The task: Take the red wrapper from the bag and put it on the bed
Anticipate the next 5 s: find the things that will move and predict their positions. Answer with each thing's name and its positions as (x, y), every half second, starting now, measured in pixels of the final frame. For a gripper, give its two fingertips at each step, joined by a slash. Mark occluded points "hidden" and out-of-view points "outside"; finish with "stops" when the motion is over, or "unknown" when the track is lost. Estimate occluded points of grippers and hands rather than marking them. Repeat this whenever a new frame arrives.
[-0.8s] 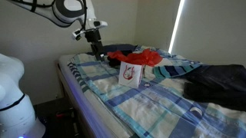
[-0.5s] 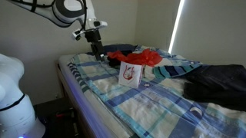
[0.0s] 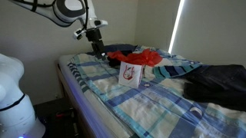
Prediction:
red wrapper: (138, 58) (138, 58) (138, 58) (139, 58) (140, 59) (141, 58) (140, 57) (140, 52) (146, 36) (157, 32) (159, 59)
gripper: (105, 60)/(100, 59) (113, 53)/(107, 53) (121, 47)/(114, 49) (125, 54)/(117, 55) (126, 58)/(120, 59) (125, 56)/(123, 56) (124, 48)/(124, 48) (127, 35)/(127, 35) (132, 17)/(132, 17) (139, 9)/(139, 9) (145, 26)/(145, 27)

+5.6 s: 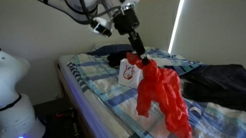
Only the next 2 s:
red wrapper: (161, 94) (165, 109) (168, 110) (161, 101) (149, 106)
gripper: (147, 63)/(147, 63) (146, 92)/(146, 92) (144, 96)/(145, 93) (148, 77)/(146, 71) (146, 63)/(143, 58)

